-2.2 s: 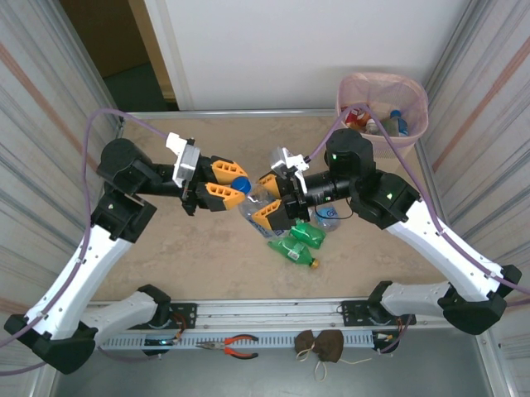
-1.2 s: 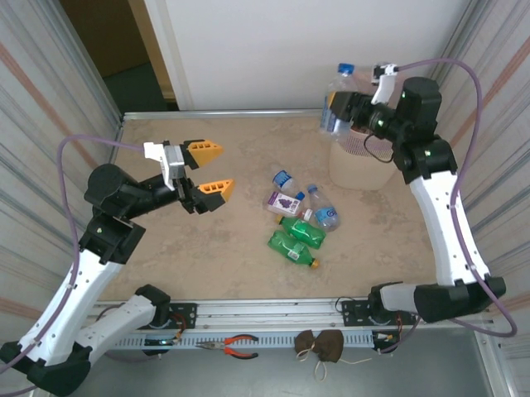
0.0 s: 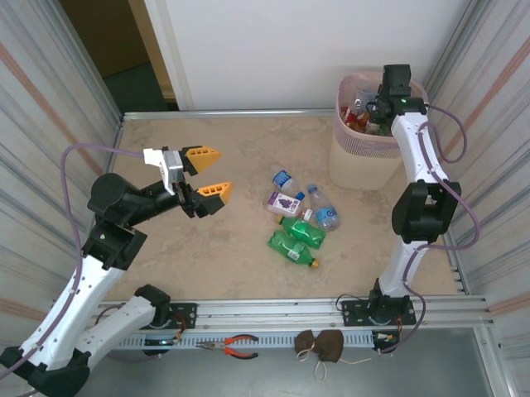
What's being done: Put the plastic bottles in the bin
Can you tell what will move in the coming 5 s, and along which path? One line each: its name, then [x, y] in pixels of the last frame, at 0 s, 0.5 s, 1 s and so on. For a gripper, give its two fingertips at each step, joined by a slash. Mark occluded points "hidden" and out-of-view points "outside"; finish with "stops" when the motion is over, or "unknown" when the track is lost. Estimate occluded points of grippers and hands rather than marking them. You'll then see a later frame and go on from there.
large clear bottle with blue cap: [373, 103] [373, 108] [374, 110] [378, 121] [383, 122] stops
robot's left gripper: [220, 156]/[231, 184] [220, 155]/[231, 183] [221, 152]/[233, 180] [219, 152]/[231, 179] [218, 151]/[231, 178] [223, 154]/[239, 172] [211, 156]/[227, 163] [209, 160]/[225, 165] [208, 164]/[224, 168] stops
robot's right gripper: [384, 96]/[379, 114] [388, 95]/[381, 122] [383, 66]/[381, 92] [373, 79]/[372, 102] [387, 81]/[389, 103] [379, 68]/[391, 85] [314, 109]/[332, 111] [294, 164]/[310, 158] [304, 182]/[316, 177] [305, 191]/[316, 186] [307, 193]/[315, 189]

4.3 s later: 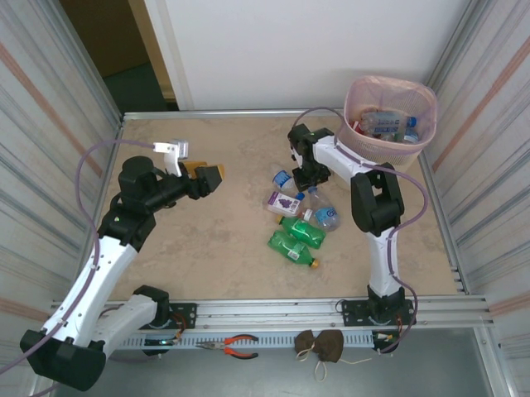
clear bottle with light blue label: [324, 210] [325, 208] [325, 206] [324, 180] [333, 141] [369, 95] [366, 101] [364, 108] [362, 114] [361, 117] [360, 120]
robot's right gripper: [305, 188]/[316, 184] [306, 193]/[315, 189] [308, 191]/[315, 188] [308, 155]/[316, 152] [325, 105]/[335, 104] [385, 54]/[393, 57] [384, 68]/[392, 72] [362, 100]/[369, 104] [352, 102]/[363, 107] [357, 98]/[370, 103] [344, 97]/[358, 101]

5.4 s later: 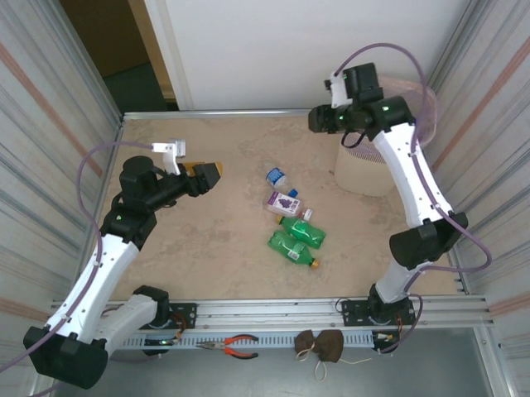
small bottle with dark blue label: [279, 179] [279, 179] [279, 179] [279, 179] [280, 169] [282, 155] [291, 136] [334, 104] [382, 100] [398, 110] [393, 124]
robot's right gripper: [313, 122]/[327, 120] [285, 151]/[299, 146] [271, 171]/[286, 164] [270, 180]/[284, 173] [271, 181]/[284, 175] [274, 170]/[287, 165] [278, 135]/[293, 128] [321, 99]/[339, 95] [380, 85]/[398, 88] [388, 114]/[404, 119] [384, 124]/[402, 131]

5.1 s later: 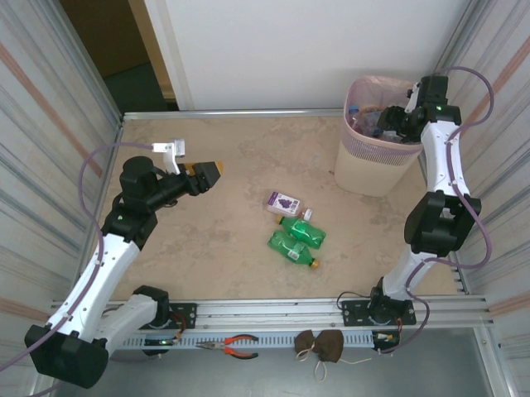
large clear bottle with blue cap: [386, 123] [386, 123] [385, 121] [382, 119] [381, 118] [380, 117] [378, 114] [378, 114] hidden [379, 115] [379, 115]
small bottle with dark blue label: [393, 127] [396, 129] [394, 130] [390, 126] [390, 125] [388, 126] [381, 127] [379, 127] hidden [380, 127] [380, 127]
robot's left gripper: [208, 165]/[222, 165] [208, 164]/[222, 165] [208, 164]/[222, 165] [208, 163]/[222, 164] [208, 163]/[222, 164] [208, 163]/[222, 164] [208, 165]/[221, 165] [208, 166]/[222, 167] [209, 171]/[223, 173] [211, 176]/[226, 183] [207, 180]/[223, 187]
robot's right gripper: [384, 123]/[403, 131] [394, 111]/[412, 118] [392, 128]/[403, 132] [387, 121]/[398, 125] [388, 100]/[402, 106] [382, 108]/[393, 111] [383, 111]/[393, 113] [374, 107]/[387, 109] [331, 145]/[345, 143] [296, 204]/[308, 197] [276, 242]/[288, 230]

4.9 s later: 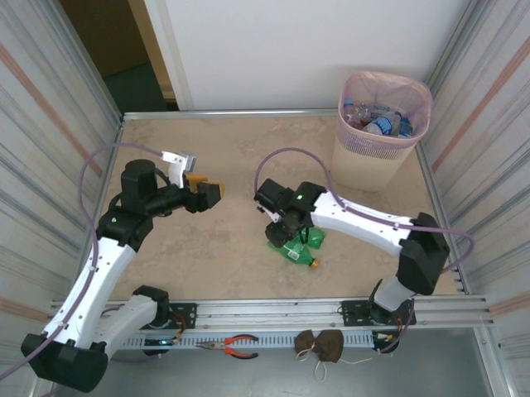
green bottle with yellow cap: [292, 249] [292, 249] [292, 249] [292, 249] [293, 229] [318, 172] [388, 105] [415, 102] [410, 115] [406, 125] [403, 126]
robot's left gripper: [208, 180]/[224, 187] [206, 179]/[222, 186] [206, 178]/[222, 185] [206, 177]/[221, 184] [205, 175]/[221, 182] [208, 170]/[223, 176] [208, 167]/[224, 173] stops
robot's right gripper: [277, 237]/[289, 226] [273, 247]/[287, 232] [272, 250]/[285, 235] [273, 249]/[284, 236] [267, 225]/[281, 214] [303, 157]/[321, 153] [382, 85]/[402, 89] [415, 75]/[434, 82] [404, 107]/[422, 113] [402, 105]/[424, 112] [410, 78]/[423, 82]

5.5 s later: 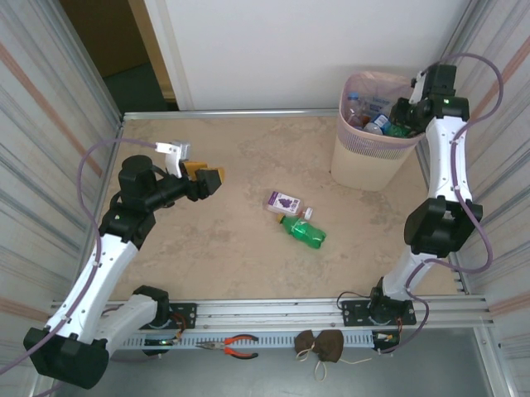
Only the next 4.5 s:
grape juice bottle: [287, 206] [287, 206] [287, 206] [287, 206] [287, 206] [287, 206] [287, 206] [291, 198] [300, 178] [330, 137]
robot's left gripper: [208, 166]/[223, 172] [208, 166]/[223, 172] [209, 167]/[224, 172] [208, 174]/[224, 177] [203, 180]/[218, 181] [200, 180]/[216, 182] [200, 180]/[215, 181] [200, 180]/[215, 181] [199, 179]/[215, 181] [203, 176]/[218, 178]
robot's right gripper: [394, 117]/[401, 119] [390, 124]/[397, 126] [362, 111]/[373, 112] [301, 156]/[313, 152] [271, 189]/[286, 176] [265, 206]/[280, 188] [267, 208]/[278, 192] [269, 205]/[279, 191] [274, 181]/[285, 167] [304, 125]/[321, 113]

